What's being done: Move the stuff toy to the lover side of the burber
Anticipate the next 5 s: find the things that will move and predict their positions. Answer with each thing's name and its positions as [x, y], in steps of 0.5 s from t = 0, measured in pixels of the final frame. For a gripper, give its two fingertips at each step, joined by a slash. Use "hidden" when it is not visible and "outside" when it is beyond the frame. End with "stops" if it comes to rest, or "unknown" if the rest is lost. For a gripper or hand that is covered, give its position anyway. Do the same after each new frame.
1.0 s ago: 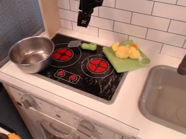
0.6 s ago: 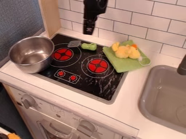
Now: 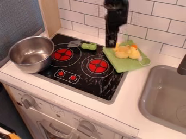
yellow plush duck: [126, 51] [127, 52] [127, 52] [127, 50] [129, 43] [125, 40] [99, 54] [78, 67] [78, 71] stops
black robot gripper: [110, 47]/[116, 31] [118, 58]/[123, 43] [119, 60]/[125, 47] [119, 57]/[122, 50] [119, 49]/[123, 42] [113, 45]/[119, 38] [87, 61]/[92, 54] [66, 75]/[71, 67] [65, 80]/[72, 69] [65, 77]/[74, 61] [63, 66]/[74, 52]

